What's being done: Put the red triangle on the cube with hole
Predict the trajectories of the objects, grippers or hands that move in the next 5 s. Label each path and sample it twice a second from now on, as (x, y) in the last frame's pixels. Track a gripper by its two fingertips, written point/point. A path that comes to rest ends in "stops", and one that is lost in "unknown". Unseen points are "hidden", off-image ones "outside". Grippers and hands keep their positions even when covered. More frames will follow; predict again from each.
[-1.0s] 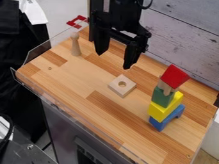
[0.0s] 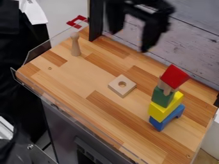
red triangular block: (175, 77) (175, 77) (175, 77) (175, 77) (175, 77) (165, 50) (143, 35) (111, 41) (108, 67) (119, 82) (120, 84)
black robot gripper: (113, 34)/(144, 52) (141, 46)/(170, 65) (158, 55)/(186, 74) (160, 60)/(186, 77) (163, 65)/(185, 80) (156, 42)/(176, 52) (136, 29)/(153, 36) (104, 37)/(119, 42) (102, 61)/(115, 67) (113, 76)/(126, 83) (113, 77)/(130, 86)

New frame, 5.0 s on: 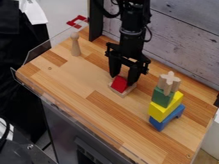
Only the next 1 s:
black robot gripper: (113, 77)/(130, 86) (109, 68)/(130, 79) (108, 50)/(133, 64)

